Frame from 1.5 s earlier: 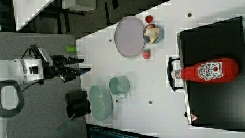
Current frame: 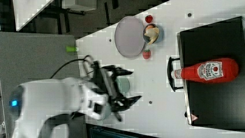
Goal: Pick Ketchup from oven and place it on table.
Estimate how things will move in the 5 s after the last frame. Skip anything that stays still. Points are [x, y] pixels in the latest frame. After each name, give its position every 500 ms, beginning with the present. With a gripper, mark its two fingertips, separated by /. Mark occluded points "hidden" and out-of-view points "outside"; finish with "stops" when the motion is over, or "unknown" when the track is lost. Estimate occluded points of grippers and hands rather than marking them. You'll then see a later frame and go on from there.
red ketchup bottle: [207, 71] [207, 71] [208, 70] [208, 70] [210, 69] [210, 69] [190, 73] [136, 67] [108, 68] [99, 72] [126, 78]
black two-finger gripper: [133, 72]/[141, 96] [169, 64]/[177, 90] [185, 59]/[192, 86] [199, 59]/[204, 83] [209, 59]/[213, 81] [209, 58]/[213, 81] [187, 61]/[190, 84] [133, 57]/[140, 78] [106, 59]/[114, 75] [97, 65]/[104, 75] [125, 72]/[131, 82]

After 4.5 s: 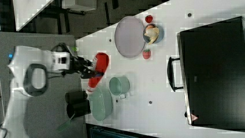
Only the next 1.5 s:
red ketchup bottle: [98, 72] [125, 78] [144, 80] [153, 80]
black two-finger gripper: [96, 65]/[103, 74] [124, 71]/[130, 81] [141, 73]/[146, 84] [147, 72]/[151, 84]

